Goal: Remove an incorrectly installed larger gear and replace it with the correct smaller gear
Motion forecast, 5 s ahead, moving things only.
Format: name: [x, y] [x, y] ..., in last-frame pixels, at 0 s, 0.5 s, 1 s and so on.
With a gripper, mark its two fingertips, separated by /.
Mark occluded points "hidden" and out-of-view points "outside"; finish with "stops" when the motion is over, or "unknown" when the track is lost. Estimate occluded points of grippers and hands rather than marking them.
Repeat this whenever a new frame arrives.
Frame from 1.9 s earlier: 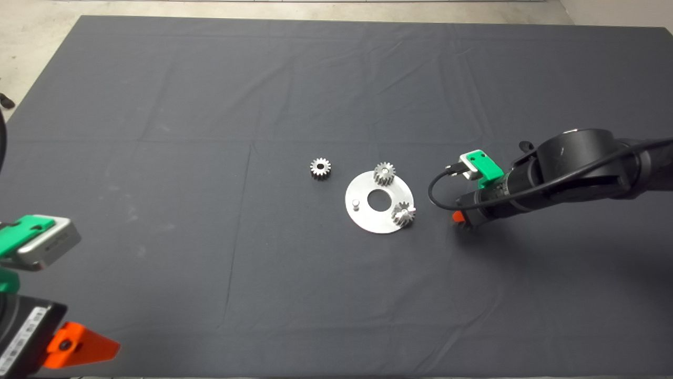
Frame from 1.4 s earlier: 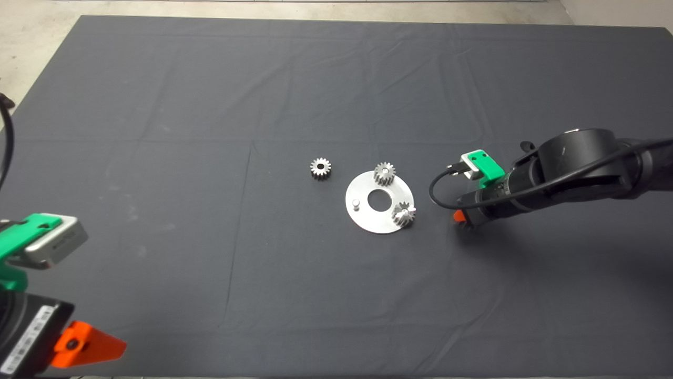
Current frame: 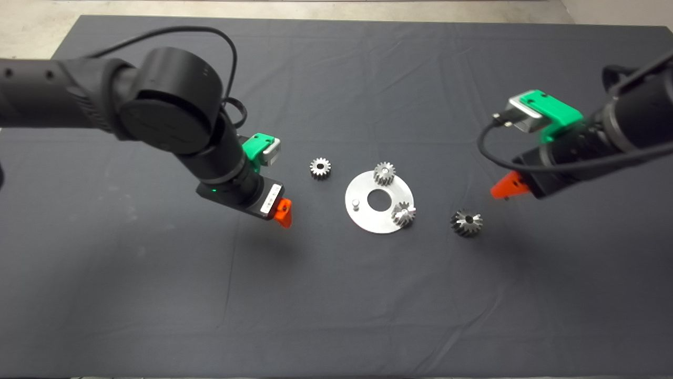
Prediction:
robot's left gripper: [228, 204]/[278, 220] [258, 191]/[306, 204] [281, 178]/[327, 188] [288, 172]/[331, 180] [294, 175]/[335, 181] [298, 173]/[338, 181] [302, 170]/[342, 179] [302, 170]/[338, 178] [303, 170]/[334, 177] [310, 164]/[336, 170] [304, 165]/[330, 172]
robot's right gripper: [504, 201]/[538, 186] [585, 266]/[632, 247] [599, 274]/[653, 255] stops

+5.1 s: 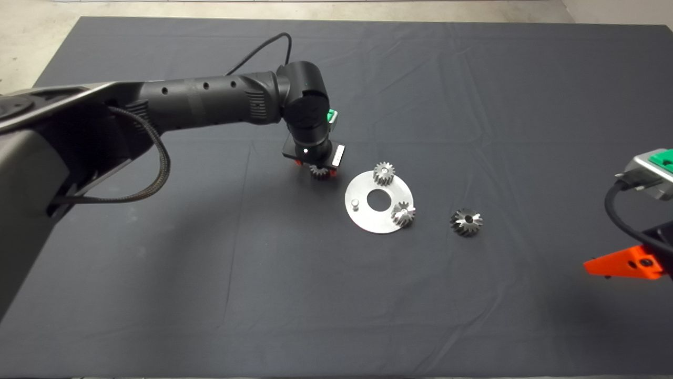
small silver gear: [320, 168] [321, 169] [322, 169] [322, 169] [320, 168] [309, 159] [321, 178] [337, 190] [356, 196] stops
robot's left gripper: [303, 165]/[329, 172] [310, 169]/[330, 175] [313, 171]/[328, 176] [313, 171]/[327, 175] [313, 170]/[326, 174] [299, 158]/[314, 161] [307, 173]/[323, 178] [325, 187]/[342, 192] [344, 194]/[360, 198] [348, 194]/[364, 197] [340, 199]/[355, 202]

